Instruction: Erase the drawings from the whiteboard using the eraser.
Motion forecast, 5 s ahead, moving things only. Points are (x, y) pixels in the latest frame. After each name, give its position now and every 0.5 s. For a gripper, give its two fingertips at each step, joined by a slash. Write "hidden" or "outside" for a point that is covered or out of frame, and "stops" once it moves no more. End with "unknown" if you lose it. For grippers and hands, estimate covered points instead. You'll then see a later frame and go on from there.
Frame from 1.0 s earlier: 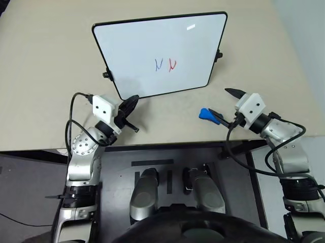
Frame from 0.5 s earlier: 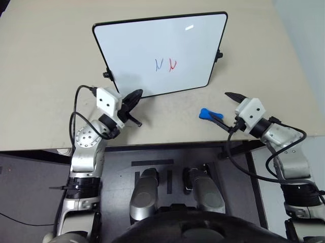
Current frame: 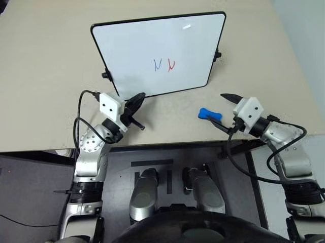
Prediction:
blue bone-shaped eraser: (210, 115) (210, 115) (211, 115) (211, 114) (187, 76) (177, 70) (176, 65) (175, 50) (170, 57) (161, 63) (159, 64)
right gripper: (206, 116)/(220, 95) (206, 117)/(217, 101) (207, 117)/(213, 108) (205, 116)/(208, 114) (183, 80)/(185, 76) (173, 75)/(175, 71) (173, 69)/(174, 65) (171, 55)/(173, 51) (167, 62)/(169, 58) (158, 68)/(159, 64) (155, 69)/(157, 65)

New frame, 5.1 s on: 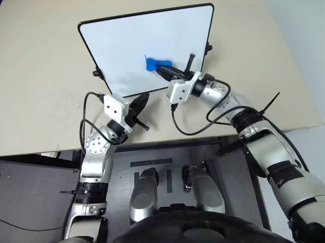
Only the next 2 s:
blue bone-shaped eraser: (158, 64) (166, 68) (177, 85) (203, 106) (213, 114)
right gripper: (155, 69)/(156, 65) (163, 73)/(164, 68) (174, 90)/(176, 86) (197, 112)/(200, 103) (203, 123)/(208, 107)

